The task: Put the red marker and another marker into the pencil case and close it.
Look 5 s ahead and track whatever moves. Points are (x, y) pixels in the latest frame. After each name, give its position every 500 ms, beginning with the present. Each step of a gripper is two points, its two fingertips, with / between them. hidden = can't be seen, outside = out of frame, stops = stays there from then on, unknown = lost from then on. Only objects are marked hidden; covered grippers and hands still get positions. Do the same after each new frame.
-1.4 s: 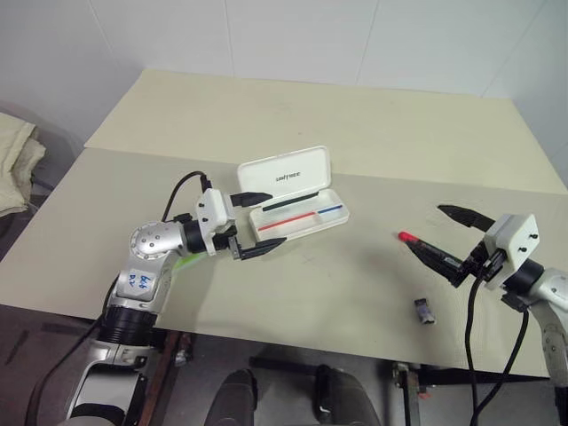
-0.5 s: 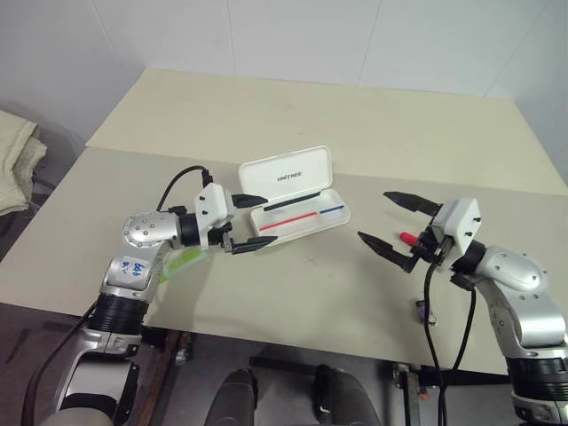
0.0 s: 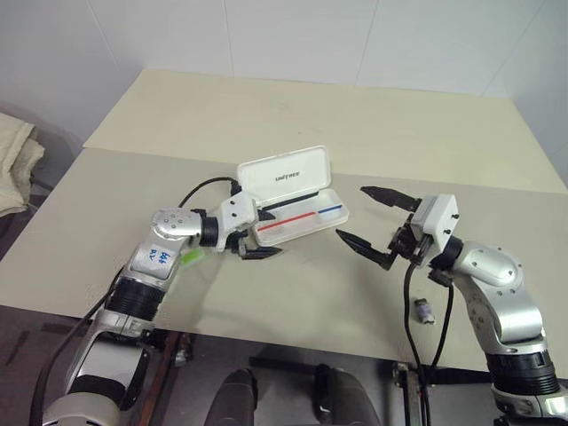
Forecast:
white pencil case: (292, 194) (297, 197) (302, 200) (313, 212) (317, 230) (320, 233) (320, 236) (318, 237) (312, 237) (304, 236) (301, 238)
red-capped black marker: hidden hidden hidden (431, 251) (430, 249) (430, 249) (430, 249) (429, 249) (423, 246) (410, 239) (383, 229)
green highlighter: (177, 265) hidden hidden hidden hidden hidden hidden hidden (167, 274) (159, 276) (154, 280)
small purple-gray eraser: (424, 311) (425, 311) (426, 311) (425, 311) (423, 309) (423, 309) (423, 309) (422, 308) (417, 304) (410, 299) (408, 301)
left gripper: (276, 217)/(283, 250) (279, 227)/(285, 250) (283, 237)/(286, 250) (289, 252)/(291, 259) (287, 267)/(289, 276) (291, 268)/(289, 287) (293, 273)/(285, 315) (293, 262)/(284, 306) (275, 237)/(269, 286) (242, 219)/(243, 267) (234, 222)/(238, 268)
right gripper: (360, 188)/(335, 229) (365, 185)/(340, 226) (370, 183)/(345, 224) (386, 194)/(363, 235) (417, 225)/(397, 263) (404, 218)/(384, 258) (396, 211)/(377, 252) (410, 211)/(394, 247) (424, 227)/(412, 253) (410, 234)/(405, 245) (383, 221)/(380, 236)

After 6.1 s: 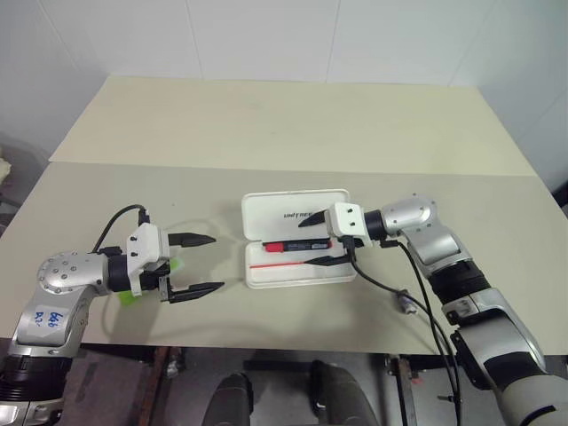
white pencil case: (298, 239) (304, 240) (304, 240) (304, 240) (304, 240) (306, 240) (308, 239) stops
red-capped black marker: (298, 246) (302, 247) (303, 247) (303, 247) (303, 247) (305, 247) (306, 246) (310, 246) stops
green highlighter: (151, 280) (157, 279) (157, 279) (162, 275) (174, 267) (212, 255) (270, 251) (300, 261) (295, 269) (298, 273) (298, 274)
small purple-gray eraser: (406, 302) (411, 305) (412, 305) (412, 305) (412, 305) (414, 306) stops
left gripper: (217, 240)/(225, 283) (174, 255)/(189, 294) (155, 268)/(170, 299) (164, 264)/(176, 288) (178, 257)/(187, 274) (217, 245)/(224, 262) (274, 241)/(279, 260) (303, 250)/(308, 268) (303, 257)/(304, 275) (302, 244)/(304, 283) (285, 232)/(283, 274)
right gripper: (298, 225)/(304, 262) (331, 228)/(340, 275) (377, 224)/(381, 269) (386, 220)/(386, 264) (382, 220)/(380, 264) (386, 229)/(380, 271) (394, 241)/(382, 282) (398, 246)/(384, 286) (403, 246)/(386, 286) (404, 247)/(384, 286) (412, 271)/(384, 301)

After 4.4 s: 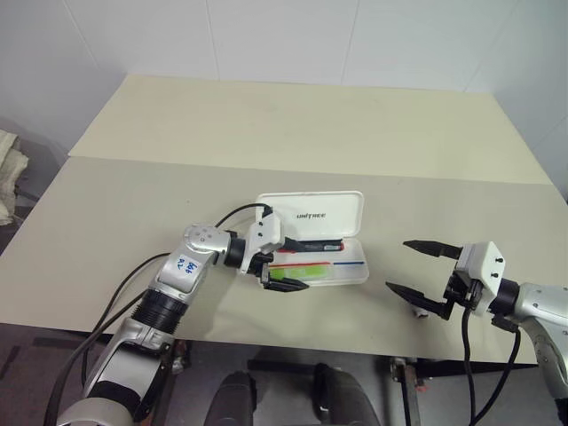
small purple-gray eraser: (418, 306) (418, 306) (418, 306) (417, 302) (392, 265) (364, 253) (353, 260) (347, 269) (344, 273) stops
left gripper: (306, 248)/(309, 286) (286, 232)/(284, 273) (284, 232)/(281, 275) (280, 226)/(278, 269) (277, 223)/(277, 268) (271, 228)/(272, 273) (266, 227)/(268, 272) (262, 225)/(266, 270) (252, 217)/(256, 256) (232, 205)/(235, 228) (212, 193)/(214, 200)
right gripper: (403, 242)/(385, 282) (407, 267)/(382, 300) (428, 288)/(393, 305) (420, 291)/(401, 298) (389, 257)/(378, 264) (356, 246)/(351, 256) (344, 242)/(342, 264) (336, 238)/(338, 274) (343, 233)/(344, 272) (370, 224)/(366, 264) (397, 214)/(387, 255)

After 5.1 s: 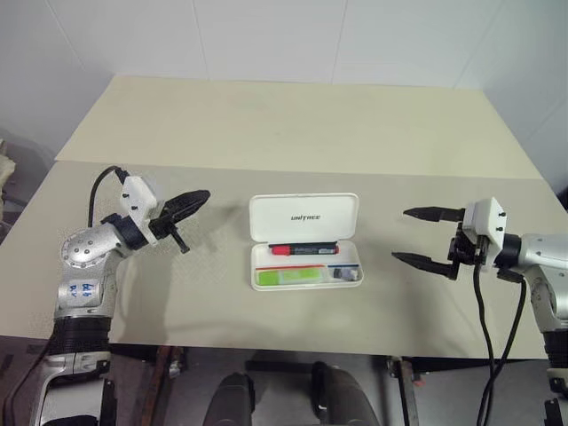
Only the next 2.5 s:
white pencil case: (305, 241) (305, 241) (308, 251) (308, 258) (309, 261) (309, 264)
left gripper: (208, 191)/(210, 194) (255, 193)/(257, 198) (271, 202)/(273, 206) (284, 228)/(285, 232) (298, 249)/(299, 253) (308, 264)/(311, 269)

